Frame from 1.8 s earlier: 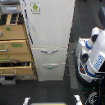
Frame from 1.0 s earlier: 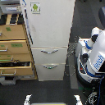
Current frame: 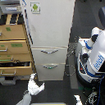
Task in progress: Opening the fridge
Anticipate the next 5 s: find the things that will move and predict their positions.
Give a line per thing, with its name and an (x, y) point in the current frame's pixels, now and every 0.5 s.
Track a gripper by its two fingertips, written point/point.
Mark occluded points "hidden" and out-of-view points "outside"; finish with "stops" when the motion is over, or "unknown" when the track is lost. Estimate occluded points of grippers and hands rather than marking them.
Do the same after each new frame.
left gripper: (36, 73)/(44, 83) (36, 56)/(44, 63) (29, 45)/(38, 49) (24, 34)/(34, 37) (27, 30)/(36, 32) (27, 26)/(36, 29) (25, 25)/(34, 27) (23, 25)/(32, 27) (25, 27)/(32, 27) (26, 28)/(32, 28) (27, 29)/(31, 29)

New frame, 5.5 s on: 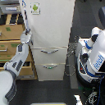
white fridge door: (48, 22) (48, 28) (53, 35) (64, 39) (74, 40) (83, 39) (86, 37) (88, 36) (90, 31) (92, 28) (92, 28)
left gripper: (27, 30)/(30, 30) (29, 49)/(31, 50) (25, 69)/(27, 75) (10, 76)/(15, 86) (10, 69)/(17, 79) (23, 58)/(30, 65) (46, 49)/(52, 57) (75, 44)/(80, 55) (93, 47)/(96, 58) (103, 54)/(103, 65) (101, 72)/(99, 80)

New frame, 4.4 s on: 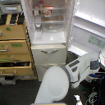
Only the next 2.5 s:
left gripper: (103, 50)/(103, 62) (101, 68)/(100, 77) (98, 86)/(96, 92) (86, 93)/(85, 99) (63, 84)/(66, 92) (49, 78)/(55, 89)

